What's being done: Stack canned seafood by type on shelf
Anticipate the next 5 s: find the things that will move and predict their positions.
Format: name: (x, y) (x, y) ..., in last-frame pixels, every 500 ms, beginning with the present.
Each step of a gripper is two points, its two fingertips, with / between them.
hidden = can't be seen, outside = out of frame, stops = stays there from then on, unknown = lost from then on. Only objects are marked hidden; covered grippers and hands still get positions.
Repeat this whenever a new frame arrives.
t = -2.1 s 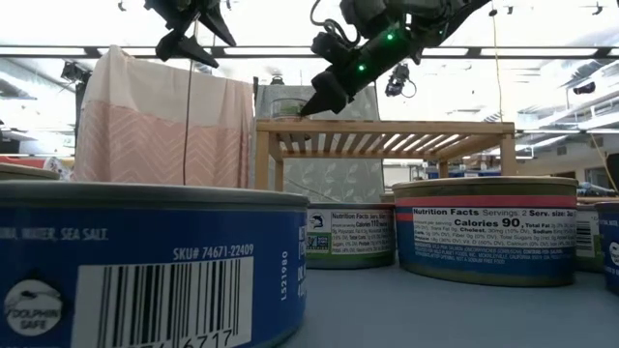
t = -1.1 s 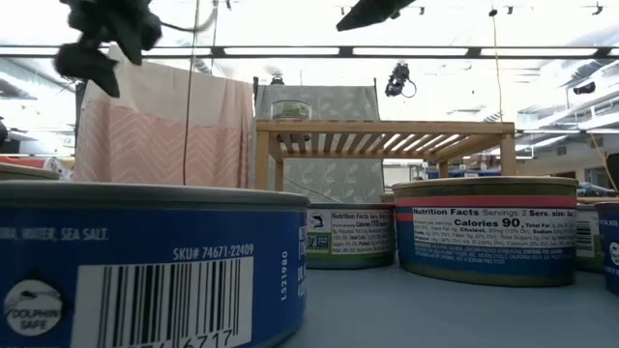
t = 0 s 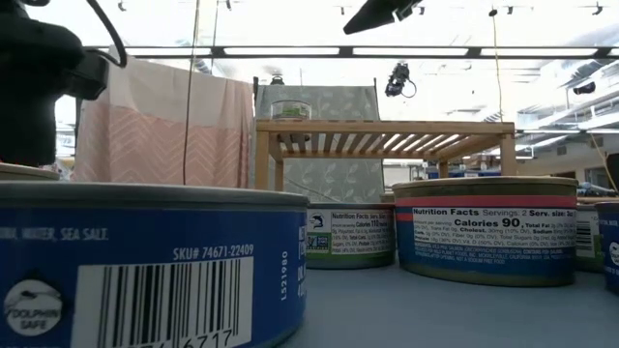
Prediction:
robot's left gripper: (29, 181)/(45, 166) (83, 221)/(110, 200) (218, 194)/(243, 166) (237, 156)/(256, 121) (219, 170)/(241, 136) (217, 171)/(239, 137) (226, 180)/(250, 146) (241, 182)/(264, 145) (231, 189)/(257, 151) (239, 205)/(266, 167) (246, 219)/(275, 179)
robot's right gripper: (345, 32)/(345, 32) (344, 26)/(344, 26) (338, 19)/(338, 19) (329, 62)/(329, 62) (280, 148)/(280, 148) (294, 192)/(294, 192) (310, 209)/(310, 209) (319, 220)/(319, 220) (323, 224)/(323, 224) (326, 225)/(326, 225) (327, 226)/(327, 226)

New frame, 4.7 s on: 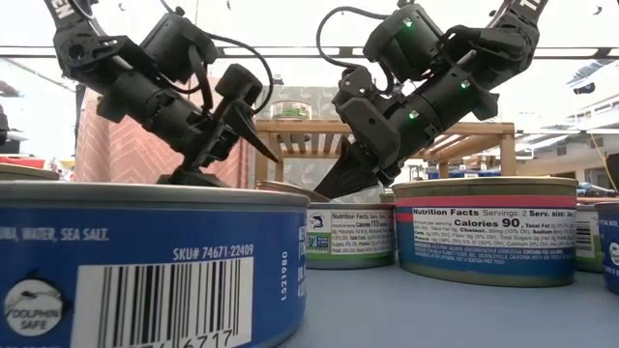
pink and blue salmon can: (290, 206) (293, 203) (292, 203) (295, 200) (298, 183) (311, 105) (319, 35) (299, 28) (280, 78) (273, 101) (274, 105)
robot's left gripper: (252, 204)/(278, 163) (249, 218)/(278, 177) (255, 227)/(284, 188) (275, 219)/(297, 183) (277, 210)/(296, 177) (302, 153)/(312, 118) (312, 41)/(303, 12) (293, 37)/(286, 9) (261, 98)/(266, 73) (270, 112)/(275, 88) (272, 107)/(275, 77)
robot's right gripper: (326, 225)/(326, 225) (328, 226)/(328, 226) (326, 225)/(326, 225) (328, 226)/(328, 226) (329, 211)/(329, 211) (353, 148)/(353, 148) (383, 98)/(383, 98) (384, 103)/(384, 103) stops

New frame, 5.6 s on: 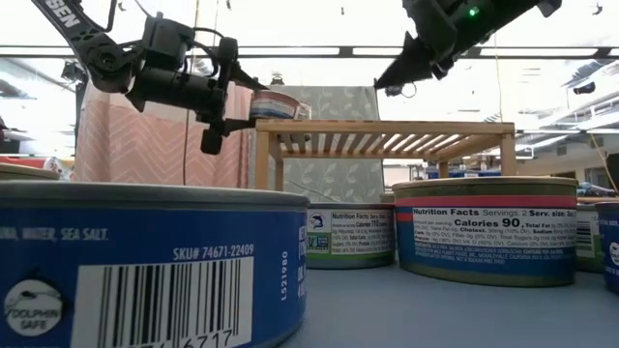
robot's left gripper: (270, 124)/(275, 94) (269, 124)/(275, 93) (271, 119)/(276, 88) (271, 121)/(275, 91) (273, 108)/(276, 77) (273, 109)/(276, 73) (273, 112)/(276, 68) (273, 111)/(275, 66) (269, 110)/(270, 65) (259, 118)/(263, 71) (262, 122)/(267, 78)
robot's right gripper: (374, 86)/(374, 86) (324, 77)/(324, 77) (309, 64)/(309, 64) (311, 70)/(311, 70) (310, 69)/(310, 69) (310, 70)/(310, 70) (289, 84)/(290, 85) (259, 93)/(260, 93) (272, 110)/(273, 110) (279, 118)/(279, 118) (280, 104)/(281, 104)

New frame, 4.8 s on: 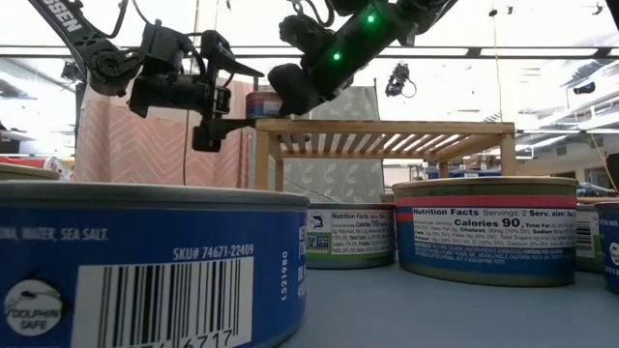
robot's left gripper: (261, 120)/(265, 75) (264, 121)/(269, 77) (265, 119)/(270, 75) (263, 111)/(266, 65) (243, 103)/(245, 56) (254, 127)/(259, 87) (254, 126)/(259, 87) (250, 124)/(254, 86) (254, 107)/(254, 69) (255, 96)/(251, 56) (259, 93)/(255, 52)
robot's right gripper: (283, 112)/(283, 112) (270, 88)/(271, 88) (270, 86)/(270, 86) (290, 104)/(290, 104) (290, 105)/(290, 105) (287, 102)/(288, 102) stops

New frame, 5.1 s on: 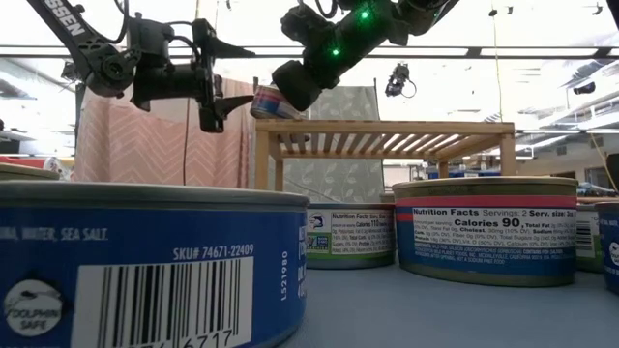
robot's left gripper: (260, 95)/(257, 53) (260, 102)/(259, 60) (260, 108)/(260, 67) (263, 112)/(264, 72) (266, 114)/(268, 74) (265, 113)/(267, 76) (266, 110)/(268, 75) (269, 109)/(271, 72) (273, 99)/(272, 62) (275, 84)/(271, 46) outside
robot's right gripper: (287, 99)/(289, 97) (286, 80)/(292, 75) (287, 95)/(293, 81) (291, 99)/(297, 85) (303, 99)/(310, 83) (282, 76)/(292, 63) (260, 70)/(269, 63) (272, 91)/(279, 83) (293, 89)/(302, 79) (305, 77)/(315, 66) (316, 81)/(324, 67)

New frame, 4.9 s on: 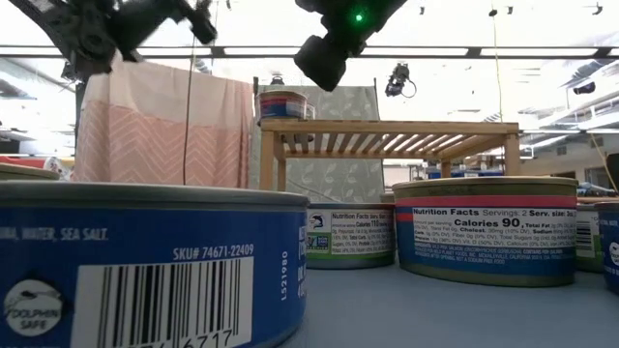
pink and blue salmon can: (282, 106) (282, 106) (282, 106) (287, 106) (292, 107) stops
robot's left gripper: outside (232, 67)/(220, 30) (248, 109)/(246, 81) (265, 117)/(266, 91) (265, 114)/(269, 91) (268, 117)/(274, 94) (269, 110)/(274, 86) (257, 74)/(260, 49) (257, 75)/(260, 49) (257, 80)/(261, 54) (258, 84)/(260, 57)
robot's right gripper: (309, 77)/(318, 65) (330, 73)/(339, 58) (337, 62)/(346, 48) (338, 62)/(346, 48) (332, 63)/(341, 50) (312, 64)/(321, 54) (297, 63)/(306, 55) (282, 73)/(291, 71) (284, 87)/(291, 85) (293, 98)/(301, 95) (292, 81)/(300, 79)

